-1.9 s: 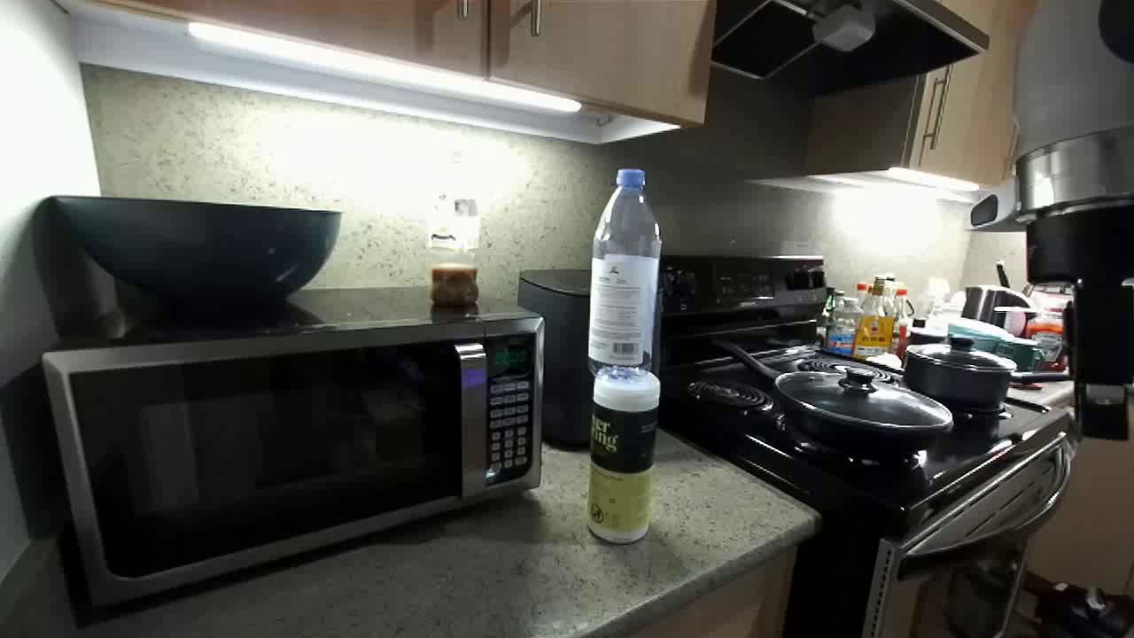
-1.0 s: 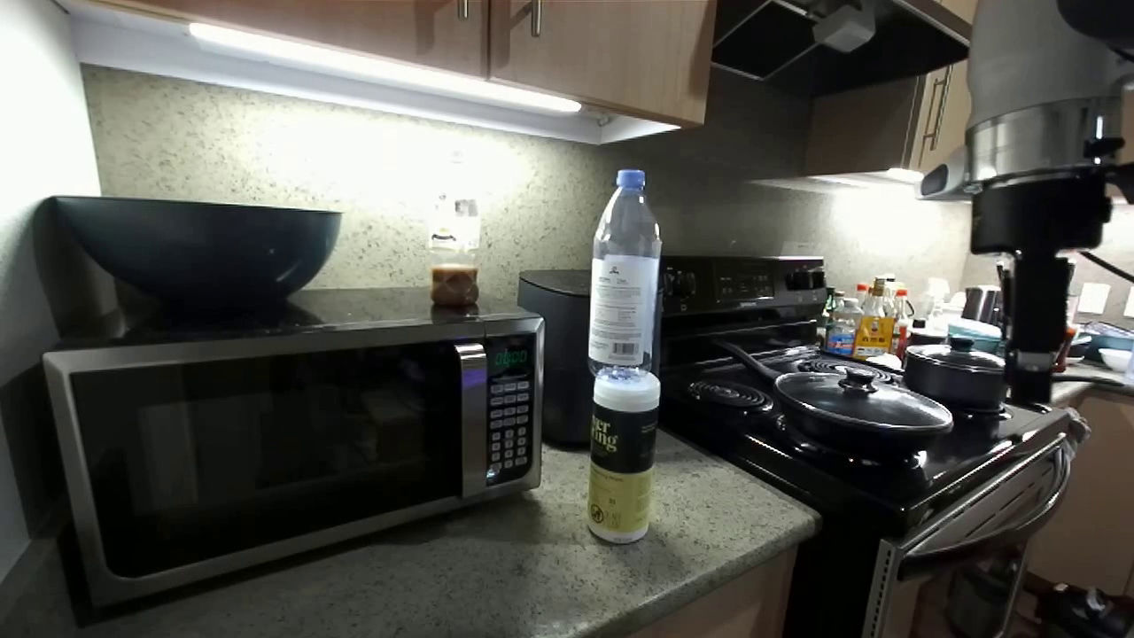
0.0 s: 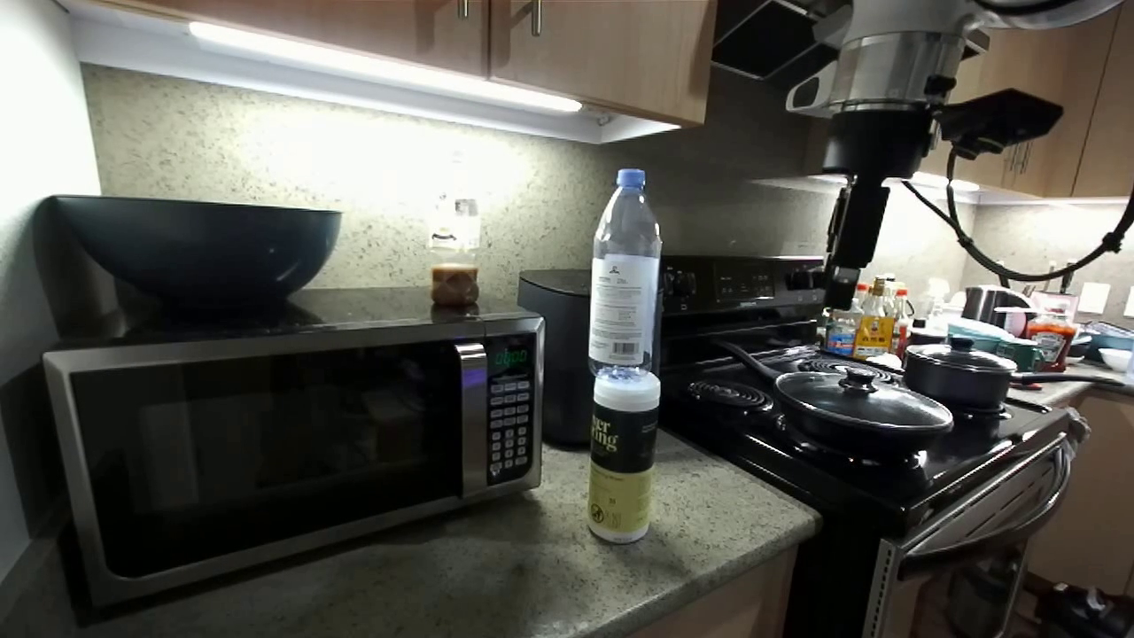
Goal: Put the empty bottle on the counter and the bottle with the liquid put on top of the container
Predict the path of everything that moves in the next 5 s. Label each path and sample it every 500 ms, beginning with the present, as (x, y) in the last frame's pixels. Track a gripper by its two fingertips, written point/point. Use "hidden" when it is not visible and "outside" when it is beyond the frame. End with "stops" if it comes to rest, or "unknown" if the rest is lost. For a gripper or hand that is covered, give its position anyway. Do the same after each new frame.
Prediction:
empty clear bottle with blue cap: (626, 280) (626, 280) (626, 280) (626, 280) (626, 280) (626, 280) (624, 280) (621, 280) (633, 291) (668, 318) (704, 345)
gripper: (833, 291)/(836, 308) (762, 245)/(749, 258) (689, 209)/(672, 225) (684, 209)/(667, 223) (664, 204)/(643, 214) (649, 203)/(629, 214) (638, 198)/(621, 210) (624, 203)/(612, 211) (626, 204)/(617, 208) (676, 210)/(665, 214) (717, 255)/(703, 259)

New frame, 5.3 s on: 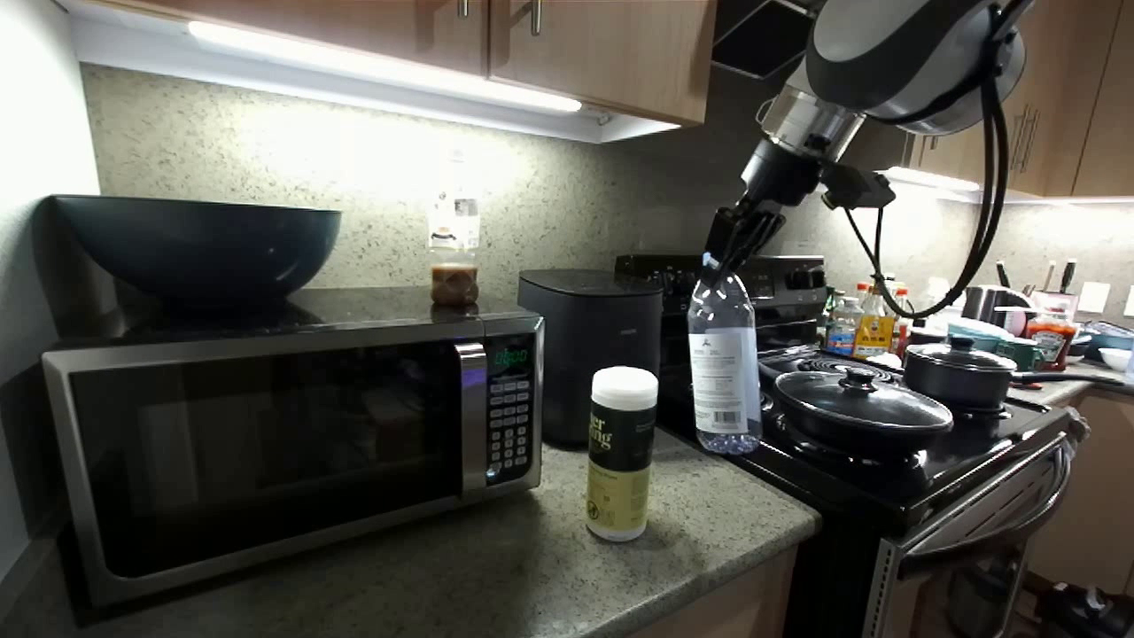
empty clear bottle with blue cap: (723, 360) (727, 378) (731, 396) (729, 407) (715, 404) (701, 401) (697, 406) (693, 411) (702, 418) stops
gripper: (722, 281)/(708, 284) (727, 292)/(712, 295) (739, 319)/(724, 322) (725, 333)/(709, 335) (719, 335)/(703, 337) (708, 335)/(691, 338) (713, 330)/(694, 333) (703, 338)/(684, 340) (709, 343)/(679, 347) (719, 338)/(675, 343) (731, 316)/(688, 325)

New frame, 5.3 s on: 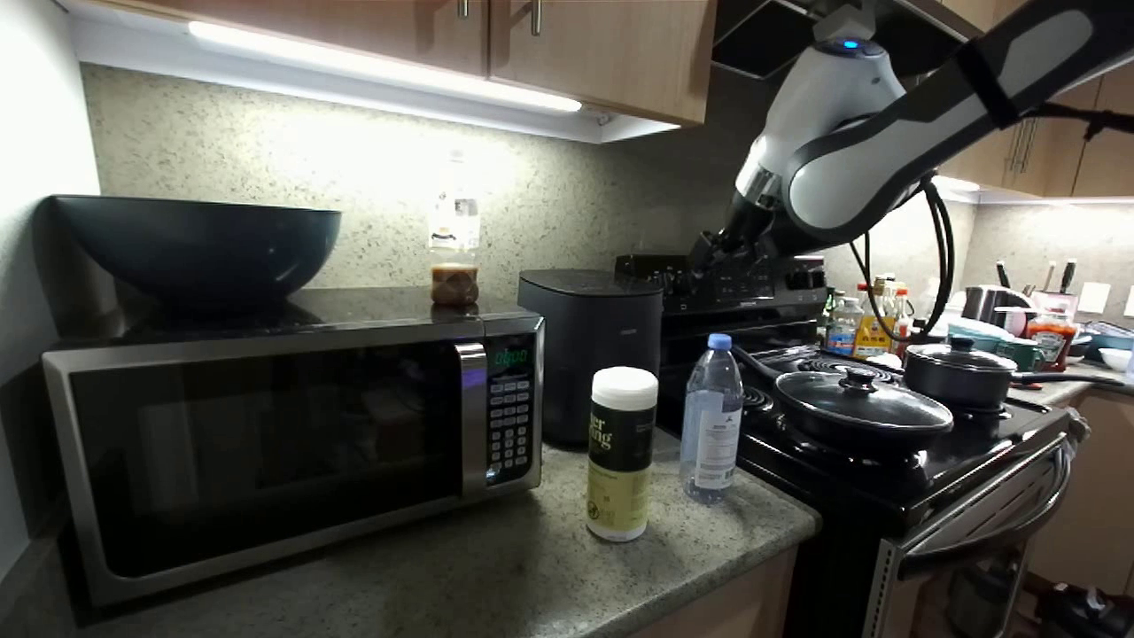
gripper: (741, 272)/(697, 284) (741, 228)/(696, 246) (693, 222)/(648, 244) (640, 215)/(599, 243) (631, 215)/(589, 243) (570, 188)/(524, 209) (504, 193)/(458, 207) (502, 198)/(456, 211) (493, 201)/(449, 211) (462, 184)/(428, 194) (447, 185)/(427, 191)

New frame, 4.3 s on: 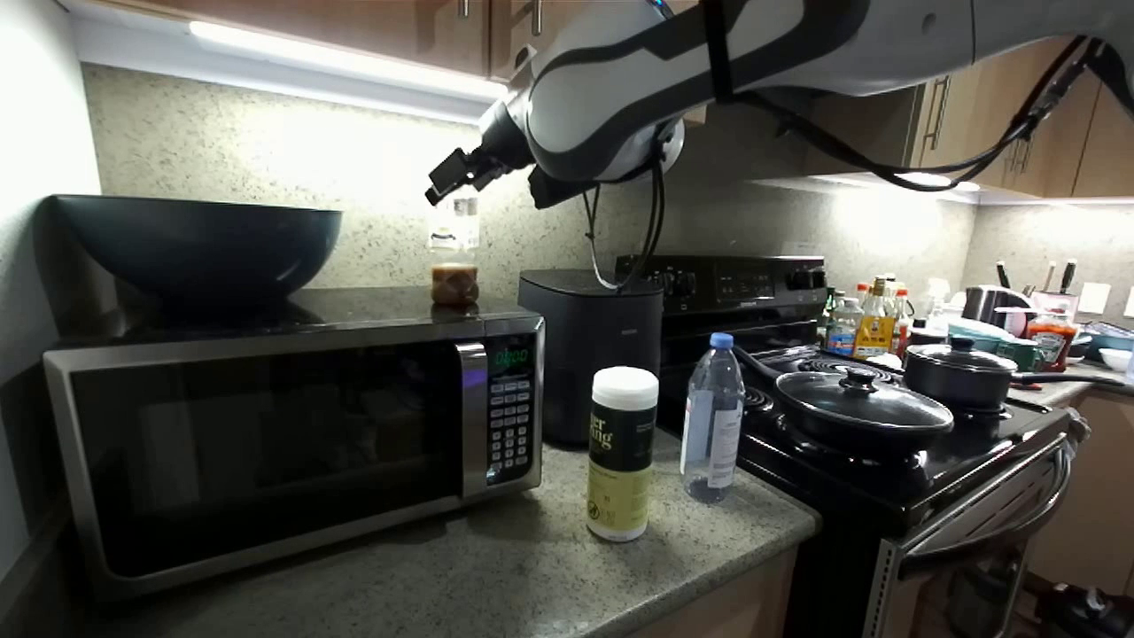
white-capped bottle with brown liquid: (454, 234) (441, 232) (438, 230) (479, 223) (499, 220) (510, 227) (523, 230) (536, 232) (551, 235) (575, 247) (606, 263)
gripper: (473, 187)/(433, 199) (450, 184)/(428, 191) (447, 187)/(429, 191) (492, 184)/(472, 186) (515, 180)/(493, 181) (521, 190)/(499, 192) (551, 193)/(527, 195) (567, 188)/(541, 189) (568, 193)/(542, 194) (590, 199)/(564, 198) (630, 220)/(602, 220)

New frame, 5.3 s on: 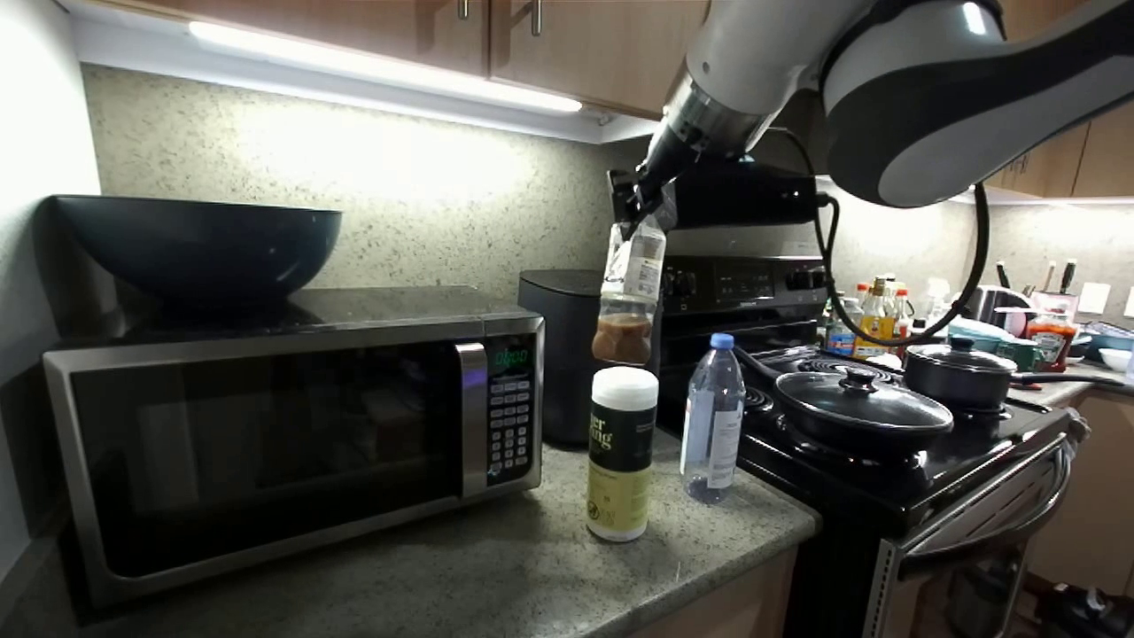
gripper: (657, 231)/(627, 232) (667, 230)/(636, 233) (663, 246)/(633, 250) (650, 246)/(620, 250) (665, 242)/(636, 252) (653, 239)/(624, 248) (637, 244)/(608, 252) (636, 244)/(606, 251) (637, 244)/(608, 251) (639, 244)/(609, 252) (652, 239)/(601, 253)

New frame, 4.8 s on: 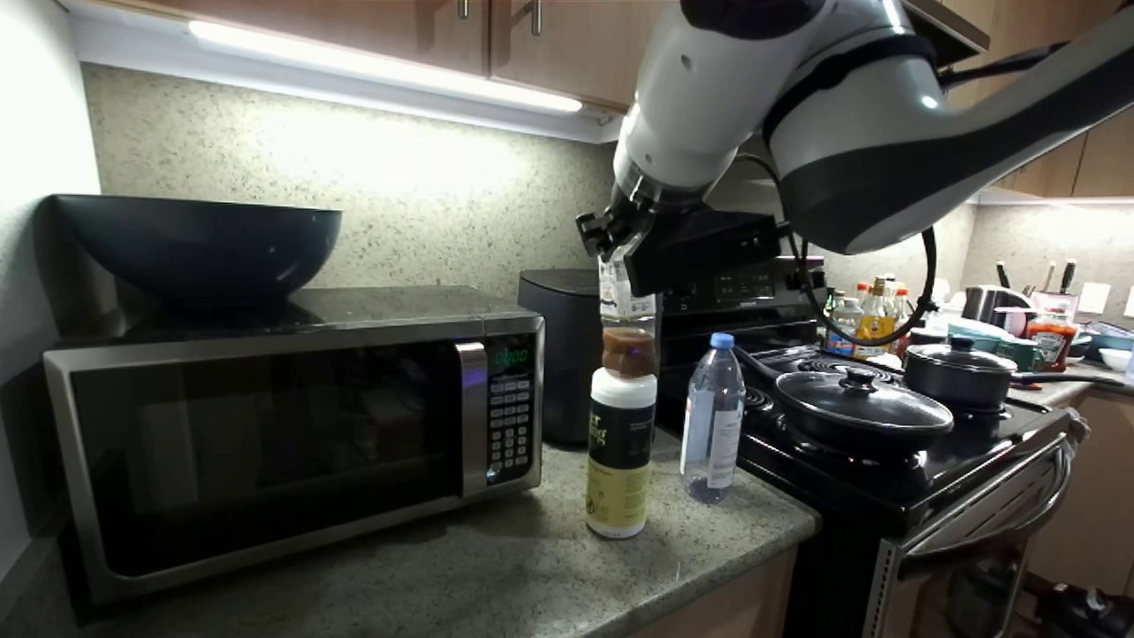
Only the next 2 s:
gripper: (644, 242)/(606, 253) (660, 235)/(595, 253) (669, 221)/(603, 240) (684, 176)/(613, 195) (680, 142)/(606, 159)

